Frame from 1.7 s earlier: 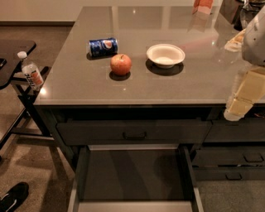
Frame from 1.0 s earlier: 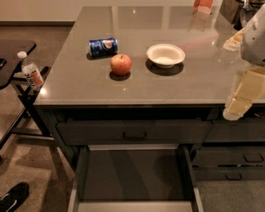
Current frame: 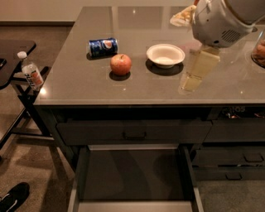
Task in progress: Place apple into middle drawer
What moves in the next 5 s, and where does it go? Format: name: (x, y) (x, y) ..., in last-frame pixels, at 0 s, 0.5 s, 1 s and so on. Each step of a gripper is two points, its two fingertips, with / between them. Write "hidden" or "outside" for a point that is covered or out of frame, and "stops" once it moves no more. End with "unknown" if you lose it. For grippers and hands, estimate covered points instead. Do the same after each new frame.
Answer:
robot gripper: (171, 22)/(183, 91) (163, 21)/(176, 90) (147, 21)/(160, 85) (129, 24)/(142, 80) (119, 33)/(132, 82) (115, 40)/(126, 84) (119, 44)/(125, 85) (120, 48)/(125, 82) (118, 56)/(121, 77) stops

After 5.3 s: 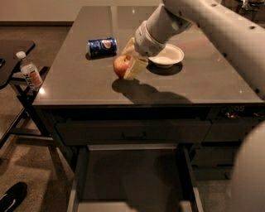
red apple: (125, 67) (139, 77) (165, 114) (166, 120) (168, 137) (170, 151) (171, 155) (172, 153) (170, 153) (166, 159) (163, 164)
robot gripper: (122, 54)/(127, 78) (135, 62)/(140, 90) (161, 98)/(164, 131) (162, 104)/(165, 136) (165, 122)/(167, 153) (169, 136)/(168, 164) (173, 142)/(167, 167) (174, 140)/(168, 166) (171, 141)/(166, 166) (168, 148)/(162, 171) (164, 153)/(158, 175)

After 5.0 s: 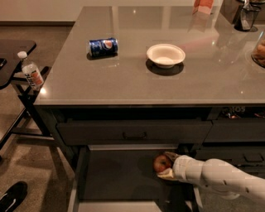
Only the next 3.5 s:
red apple: (163, 164) (158, 166) (156, 168) (154, 170) (150, 175) stops
robot gripper: (164, 153)/(158, 175) (161, 156)/(154, 176) (159, 158)/(151, 177) (158, 161)/(149, 180) (153, 166)/(146, 185) stops

